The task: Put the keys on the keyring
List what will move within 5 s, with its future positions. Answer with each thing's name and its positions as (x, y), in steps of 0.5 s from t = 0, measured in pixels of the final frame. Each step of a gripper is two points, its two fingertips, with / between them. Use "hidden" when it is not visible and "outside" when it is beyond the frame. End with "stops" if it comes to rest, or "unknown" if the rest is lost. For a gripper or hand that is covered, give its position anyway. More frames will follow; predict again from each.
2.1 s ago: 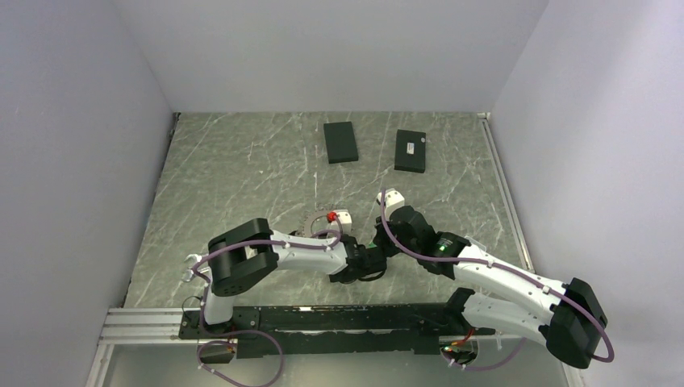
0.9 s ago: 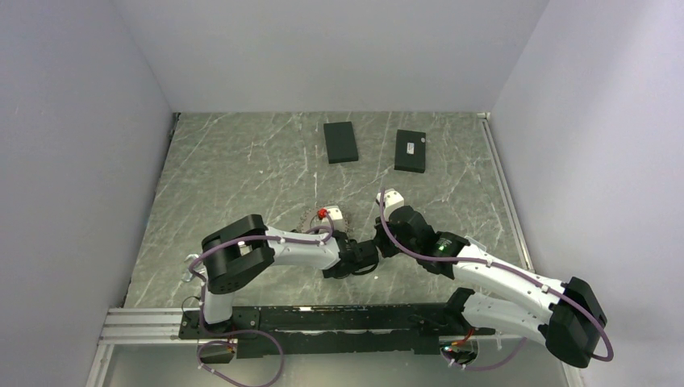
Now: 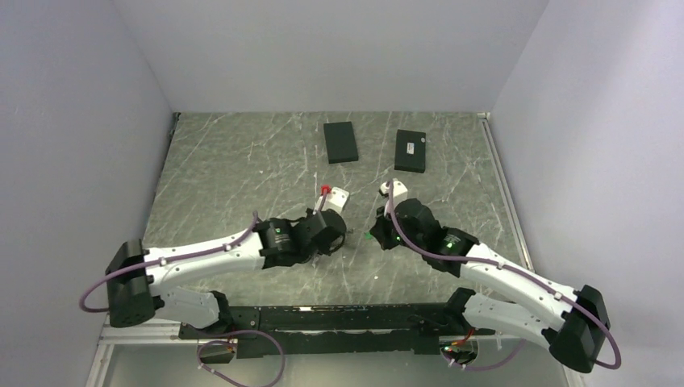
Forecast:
large metal keyring: (335, 232) (336, 256) (341, 258) stops
key with green tag: (369, 234) hidden hidden hidden hidden hidden hidden (352, 249) (350, 248) stops
robot's left gripper: (327, 235)/(327, 235) (336, 239)/(336, 239) (344, 239)/(344, 239) stops
robot's right gripper: (372, 230)/(372, 230) (360, 235)/(360, 235) (352, 244)/(352, 244) (349, 245)/(349, 245) (348, 247)/(348, 247) (351, 245)/(351, 245) stops

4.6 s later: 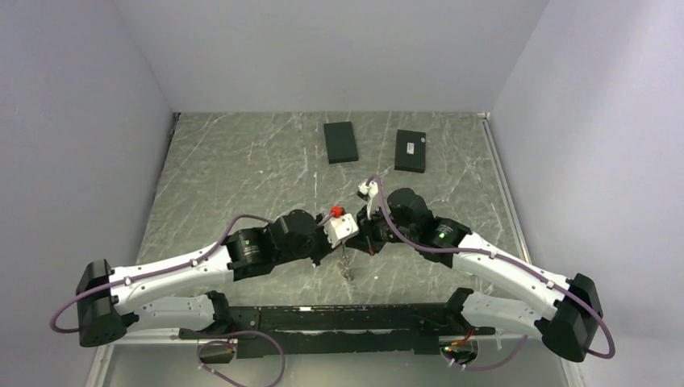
large metal keyring: (345, 260) (345, 259) (341, 262) (340, 268) (339, 269) (339, 271) (339, 272) (339, 273) (339, 273) (340, 273) (344, 253)
key with green tag: (345, 247) (344, 247) (341, 250) (339, 257) stops
robot's left gripper: (341, 241)/(341, 241) (341, 239)/(341, 239) (339, 240)/(339, 240) (340, 248)/(340, 248) (340, 249)/(340, 249) (339, 250)/(339, 250) (338, 250)/(338, 250) (338, 250)/(338, 250) (338, 250)/(338, 250) (338, 252)/(338, 252) (329, 229)/(341, 259)
robot's right gripper: (346, 242)/(346, 242) (347, 245)/(353, 238) (348, 240)/(351, 230) (338, 258)/(338, 248) (339, 249)/(341, 238) (338, 248)/(340, 241) (340, 256)/(340, 247) (340, 257)/(341, 246) (338, 256)/(339, 247) (338, 252)/(338, 252) (343, 234)/(343, 234)

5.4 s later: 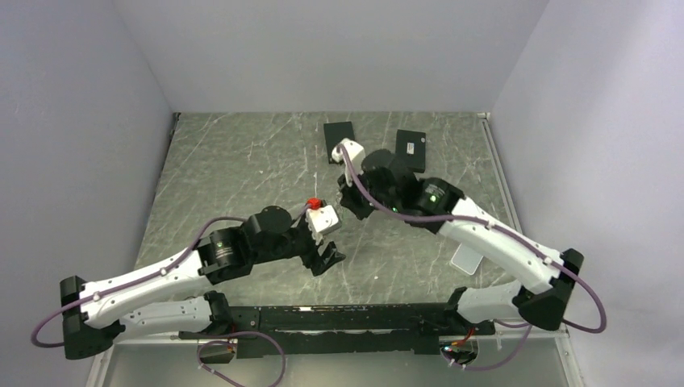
large metal keyring: (354, 208) (348, 223) (344, 229) (351, 222) (352, 220) (348, 224) (347, 223) (350, 223) (346, 225) stops
key with green tag: hidden (357, 220) (345, 221) (346, 220) (356, 219) (350, 221) (344, 220) (340, 218) hidden hidden hidden
robot's left gripper: (334, 230)/(345, 256) (323, 239)/(335, 259) (338, 228)/(351, 247) (340, 216)/(353, 233) (349, 221)/(351, 222) (350, 219)/(355, 227) (350, 220)/(350, 220) (340, 222)/(340, 222) (336, 216)/(336, 216) (331, 208)/(331, 208) (326, 208)/(326, 208)
robot's right gripper: (343, 201)/(343, 201) (355, 207)/(355, 207) (349, 210)/(349, 210) (350, 208)/(350, 208) (351, 211)/(351, 211) (351, 209)/(351, 209) (351, 208)/(351, 208) (351, 210)/(352, 210) (352, 211)/(353, 211) (352, 230)/(352, 230) (357, 225)/(357, 225)

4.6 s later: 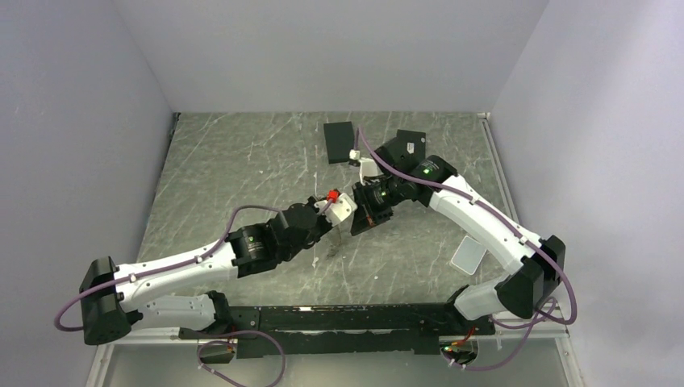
large metal keyring: (336, 232) (343, 225) (347, 192) (337, 210) (340, 225) stops
robot's left gripper: (329, 207)/(329, 207) (325, 208)/(325, 208) (332, 175)/(332, 175) (334, 203)/(334, 203) (328, 234)/(343, 245) (312, 193)/(340, 211) (238, 166)/(276, 178) (226, 169)/(265, 179) stops
robot's right gripper: (353, 232)/(353, 232) (361, 215)/(361, 215) (377, 206)/(377, 206) (390, 206)/(390, 206) (386, 206)/(386, 206) (387, 192)/(408, 187) (398, 175)/(430, 170) (392, 169)/(424, 166) (386, 172)/(417, 169) (384, 172)/(415, 169) (379, 173)/(409, 168)

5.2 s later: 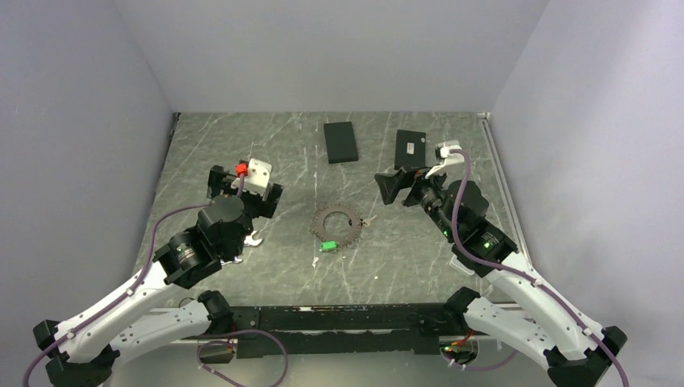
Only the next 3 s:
robot's left gripper: (231, 171)/(268, 183) (230, 171)/(268, 183) (229, 171)/(267, 182) (229, 171)/(267, 182) (233, 173)/(270, 187) (222, 172)/(261, 181) (195, 174)/(236, 173)
robot's right gripper: (377, 174)/(407, 168) (373, 176)/(402, 169) (371, 175)/(400, 167) (371, 175)/(400, 167) (366, 181)/(394, 170) (377, 170)/(408, 167) (401, 161)/(433, 167)

